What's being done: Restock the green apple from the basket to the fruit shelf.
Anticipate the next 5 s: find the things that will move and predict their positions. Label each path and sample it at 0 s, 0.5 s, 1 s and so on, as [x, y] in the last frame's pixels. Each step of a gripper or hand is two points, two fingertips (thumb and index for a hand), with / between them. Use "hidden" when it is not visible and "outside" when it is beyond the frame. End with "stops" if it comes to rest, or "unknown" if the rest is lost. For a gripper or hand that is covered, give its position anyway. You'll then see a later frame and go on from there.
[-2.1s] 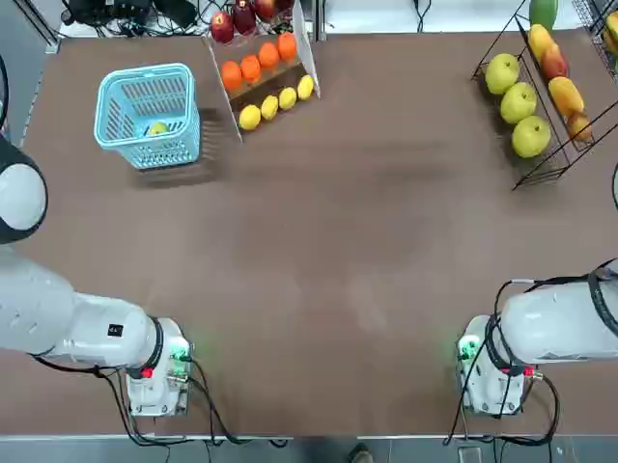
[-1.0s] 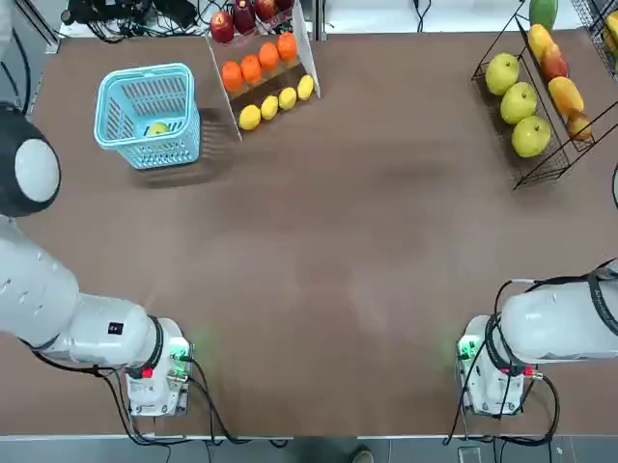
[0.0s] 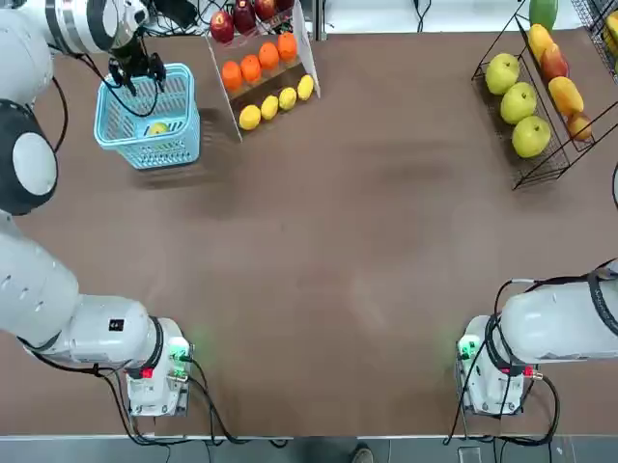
green apple: [158, 134] [158, 134] [158, 134] [158, 134] [158, 134] [158, 134] [158, 134] [156, 130] [154, 126] [142, 94] [164, 68]
left gripper: [134, 95]/[163, 92] [136, 114]/[163, 110] [146, 134]/[172, 129] [147, 134]/[173, 130] [140, 134]/[166, 131] [141, 134]/[167, 131] [144, 135]/[170, 131] [143, 133]/[169, 128] [142, 130]/[169, 125] [128, 99]/[155, 91] [150, 73]/[175, 57]
right gripper: outside outside [492, 14]/[527, 9] [460, 26]/[490, 19] [444, 26]/[463, 16] [445, 29]/[450, 24] [430, 32]/[434, 12] [420, 41]/[420, 18] [409, 49]/[407, 25] [403, 57]/[396, 33] [393, 58]/[385, 34]

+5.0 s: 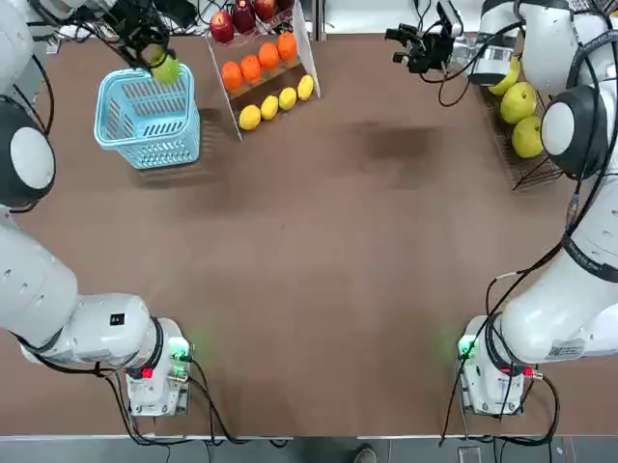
green apple: [164, 68] [218, 52] [277, 45] [320, 51] [339, 57] [350, 63] [360, 68] [389, 51] [419, 34] [448, 17] [475, 12]
left gripper: [150, 73]/[175, 57] [204, 60]/[225, 38] [265, 59]/[282, 29] [309, 68]/[326, 34] [329, 76]/[346, 41] [339, 82]/[355, 46] [349, 89]/[365, 51] outside outside outside outside
right gripper: [393, 58]/[385, 34] [393, 50]/[385, 28] [381, 41]/[376, 15] [367, 63]/[363, 36] [362, 76]/[359, 49] [361, 80]/[361, 49] [360, 83]/[362, 50] [388, 65]/[392, 35] [415, 47]/[421, 20] [442, 29]/[451, 5] [468, 26]/[478, 2]
human hand on the left: outside outside outside outside outside outside [346, 456]/[338, 451] [354, 454]/[348, 448] [363, 452]/[357, 445] [372, 450]/[367, 442] [372, 450]/[364, 440]
human hand on the right: outside outside outside outside outside outside [365, 452]/[358, 440] [369, 451]/[366, 439] [373, 449]/[374, 439] [378, 448]/[381, 438] [379, 450]/[377, 440]

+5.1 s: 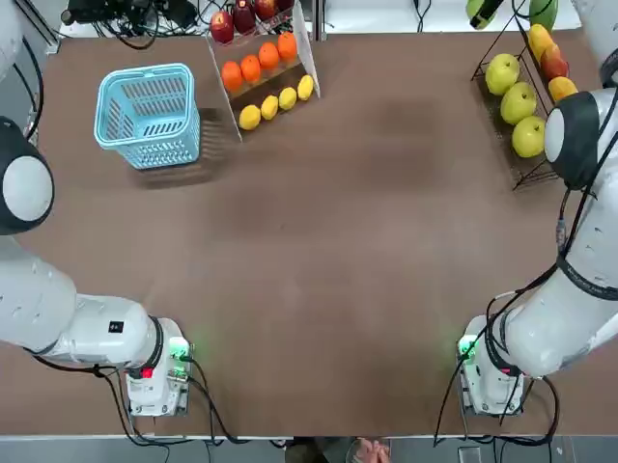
green apple: [481, 11] hidden hidden hidden hidden hidden hidden hidden [605, 2] stops
human hand on the left: [372, 449]/[363, 440] [374, 449]/[371, 440] [375, 451]/[373, 442] [369, 455]/[354, 452] [368, 451]/[353, 446] [371, 442]/[362, 434] [374, 440]/[369, 430] [377, 438]/[376, 426] [380, 436]/[382, 422] [380, 436]/[377, 424] [379, 435]/[371, 425]
human hand on the right: [380, 450]/[377, 441] [381, 450]/[380, 439] [381, 450]/[383, 440] [375, 454]/[382, 447] [375, 451]/[383, 444] [378, 442]/[380, 433] [380, 440]/[383, 431] [383, 439]/[385, 428] stops

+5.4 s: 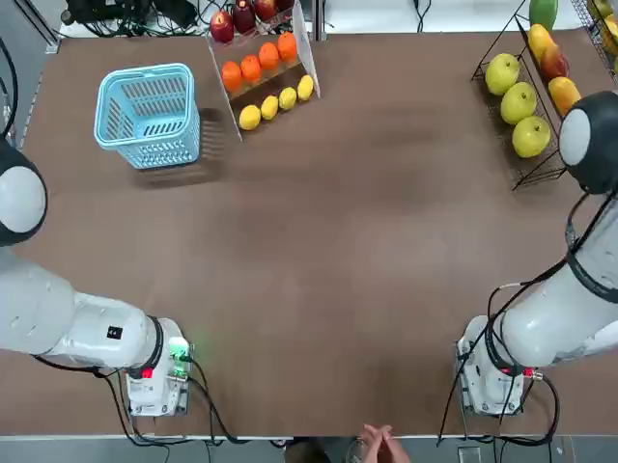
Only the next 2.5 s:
human hand on the left: [379, 435]/[366, 425] [374, 438]/[362, 430] [360, 443]/[349, 436] [340, 449]/[329, 443] [320, 455]/[310, 450] outside
human hand on the right: [385, 436]/[389, 426] [380, 439]/[379, 428] [366, 444]/[364, 432] [345, 449]/[345, 438] [325, 454]/[325, 444] outside

